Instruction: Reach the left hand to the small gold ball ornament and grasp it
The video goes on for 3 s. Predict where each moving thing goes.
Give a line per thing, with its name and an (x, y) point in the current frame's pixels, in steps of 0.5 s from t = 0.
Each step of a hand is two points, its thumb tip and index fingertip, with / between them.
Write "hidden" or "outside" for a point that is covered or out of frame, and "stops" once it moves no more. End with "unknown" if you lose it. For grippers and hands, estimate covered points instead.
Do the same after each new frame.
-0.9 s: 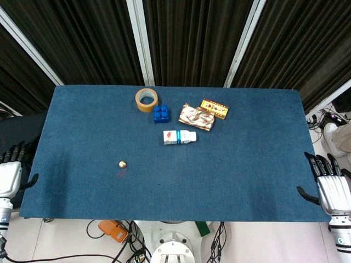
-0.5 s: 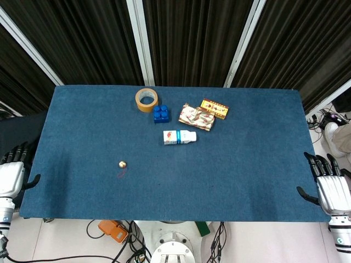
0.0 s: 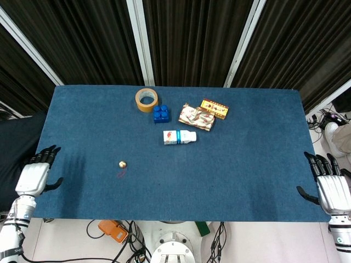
small gold ball ornament: (122, 164) (122, 164) (122, 164) (122, 165) (122, 166) (121, 163) (120, 156)
left robot hand: (62, 179)/(60, 148) (101, 177)/(106, 148) (114, 176)/(119, 154) (121, 174)/(126, 159) (121, 172)/(124, 163) (120, 167)/(123, 159) (118, 161)/(122, 152)

